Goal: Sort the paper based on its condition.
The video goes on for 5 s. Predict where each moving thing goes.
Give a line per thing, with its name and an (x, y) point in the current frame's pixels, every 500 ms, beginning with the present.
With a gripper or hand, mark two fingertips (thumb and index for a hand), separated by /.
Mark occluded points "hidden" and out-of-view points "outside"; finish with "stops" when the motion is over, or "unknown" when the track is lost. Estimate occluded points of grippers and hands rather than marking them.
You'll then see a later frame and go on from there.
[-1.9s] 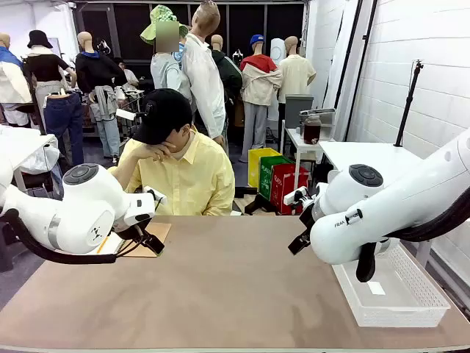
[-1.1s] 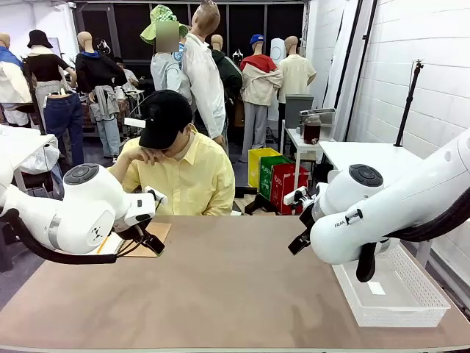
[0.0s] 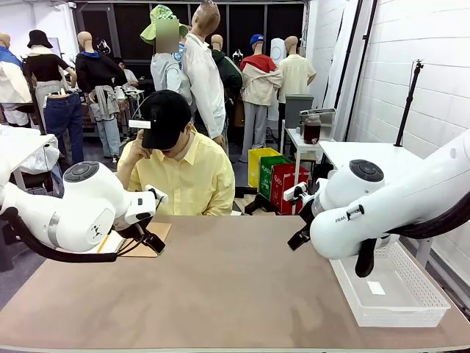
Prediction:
orange pencil: (105, 240) (105, 240) (105, 240) (94, 230) (86, 227) (89, 229) (94, 231) (95, 230) (94, 230) (94, 229) (90, 229)
hand on the left: (148, 149)/(143, 130) (145, 149)/(145, 135) (111, 223)/(113, 227) (95, 230)/(90, 239) (100, 234)/(99, 242) (104, 239)/(105, 246) (107, 242)/(108, 248) (107, 242)/(108, 248) (106, 242)/(106, 247) (106, 241)/(106, 247) (102, 242)/(101, 248)
robot's left gripper: (165, 254)/(144, 241) (158, 236)/(137, 223) (147, 210)/(125, 197) (141, 197)/(118, 184) (138, 194)/(115, 181) (136, 196)/(112, 183) stops
robot's right gripper: (312, 234)/(292, 248) (308, 215)/(287, 227) (307, 195)/(288, 207) (308, 181)/(289, 193) (302, 175)/(287, 188) (297, 176)/(285, 190) stops

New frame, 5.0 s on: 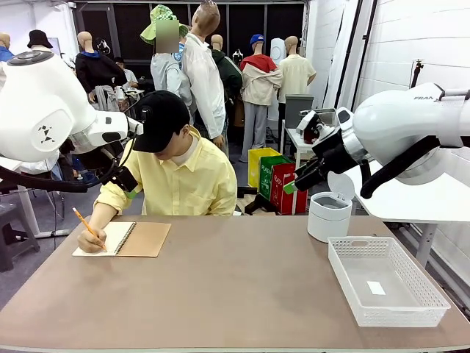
orange pencil: (90, 229) (90, 229) (90, 228) (89, 228) (87, 228) (85, 227) (83, 227) stops
hand on the left: (102, 242)/(101, 248) (102, 242)/(101, 248) (101, 242)/(100, 248) (100, 241)/(98, 248) (98, 241)/(96, 247) (96, 241)/(93, 247) (94, 241)/(91, 247) (93, 241)/(89, 247) (93, 241)/(88, 247) (91, 241)/(87, 247) (89, 240)/(85, 246)

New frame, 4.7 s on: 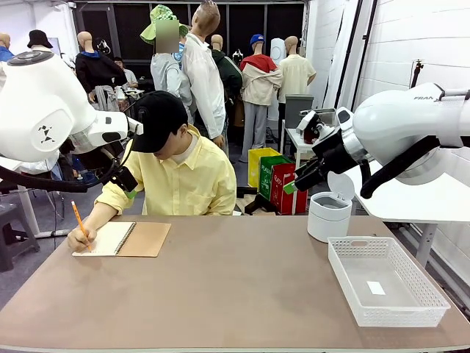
orange pencil: (81, 227) (79, 226) (77, 225) (74, 224) (73, 225) (73, 224) (73, 224) (72, 224) (72, 224) (73, 223) (77, 222)
hand on the left: (91, 240)/(86, 246) (88, 240)/(84, 246) (86, 240)/(82, 245) (83, 239)/(79, 245) (84, 240)/(80, 245) (83, 239)/(79, 245) (82, 239)/(78, 245) (80, 238)/(76, 245) (80, 239)/(75, 245) (80, 238)/(76, 243) (82, 236)/(77, 241)

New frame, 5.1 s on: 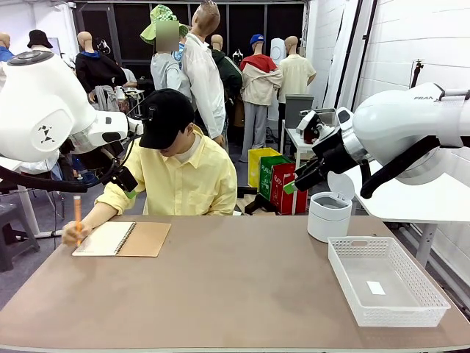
white sheet of notebook paper: (104, 239) (104, 239) (104, 239) (104, 239) (105, 237) (106, 236) (110, 233) (122, 222) (136, 208) (147, 195) (154, 181)
orange pencil: (78, 221) (112, 226) (146, 230) (173, 233) stops
hand on the left: (82, 235)/(77, 240) (93, 239)/(87, 247) (103, 243)/(98, 254) (112, 246)/(105, 258) (111, 245)/(101, 254) (111, 244)/(97, 250) (113, 242)/(97, 245) (132, 226)/(121, 231) (153, 202)/(147, 209) (158, 182)/(154, 189) (142, 170)/(143, 168)
hand on the right: outside outside outside (162, 200)/(160, 208) (151, 212)/(147, 222) (140, 225)/(134, 236) (131, 235)/(123, 248) (131, 236)/(124, 248) (133, 236)/(125, 248) (134, 236)/(125, 248) (162, 193)/(154, 197)

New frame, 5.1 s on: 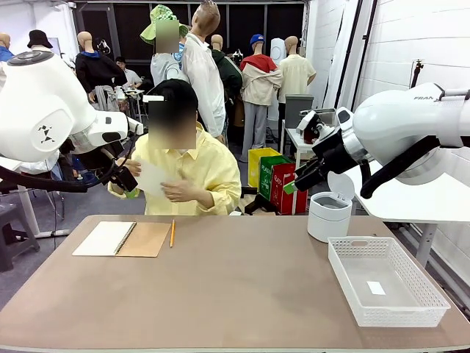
white sheet of notebook paper: (156, 179) (164, 182) (172, 186) (176, 188) (180, 192) (208, 199) (236, 207) (245, 209) (250, 210) (255, 212) (256, 213)
hand on the left: (137, 168)/(140, 164) (139, 175)/(143, 172) (137, 183)/(141, 184) (131, 195)/(136, 201) (144, 198)/(149, 202) (142, 200)/(147, 204) (140, 202)/(144, 207) stops
hand on the right: (169, 182)/(161, 184) (179, 191)/(171, 195) (189, 198)/(180, 204) (196, 198)/(186, 202) (201, 197)/(192, 202) (221, 199)/(220, 204) (242, 201)/(247, 206) (249, 203)/(254, 208) (253, 205)/(256, 210) (256, 207)/(258, 213) (257, 208)/(260, 213)
robot's right gripper: (297, 175)/(286, 190) (297, 175)/(286, 190) (297, 175)/(286, 190) (297, 175)/(286, 190) (297, 175)/(286, 190) (297, 175)/(286, 190) (300, 181)/(287, 192) (308, 203)/(290, 201) (307, 208)/(289, 203) (307, 213)/(287, 201) (297, 230)/(280, 206)

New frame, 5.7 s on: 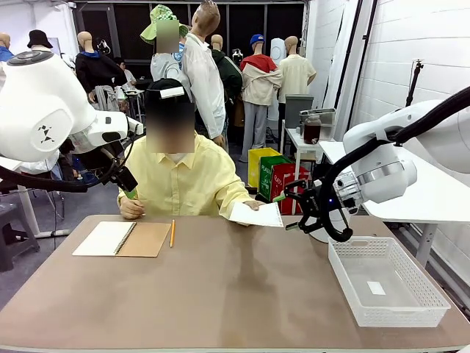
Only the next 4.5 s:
white sheet of notebook paper: (258, 214) (263, 213) (269, 211) (275, 210) (311, 224) (348, 238) (364, 254) (364, 266) (367, 272) (370, 281)
orange pencil: (173, 233) (173, 233) (173, 233) (173, 233) (173, 233) (173, 233) (162, 218) (121, 207) (97, 217) (94, 229)
hand on the left: (140, 202)/(144, 208) (140, 202)/(144, 208) (140, 202)/(144, 208) (140, 202)/(144, 208) (140, 202)/(145, 208) (140, 202)/(145, 208) (140, 203)/(144, 208) (118, 203)/(117, 209) (108, 224)/(106, 231) (107, 241)/(107, 248)
hand on the right: (257, 209)/(261, 214) (259, 206)/(262, 213) (261, 203)/(263, 212) (264, 200)/(264, 210) (225, 211)/(227, 221) (186, 223)/(190, 231) (161, 220)/(164, 228) (138, 222)/(135, 232) (128, 224)/(118, 239) (127, 224)/(115, 244)
robot's right gripper: (285, 229)/(274, 203) (277, 224)/(271, 211) (274, 217)/(274, 217) (287, 203)/(287, 203) (325, 203)/(325, 203) (362, 217)/(361, 217) (369, 238)/(369, 238) (369, 256)/(369, 256) (374, 265)/(374, 264) (392, 270)/(375, 264)

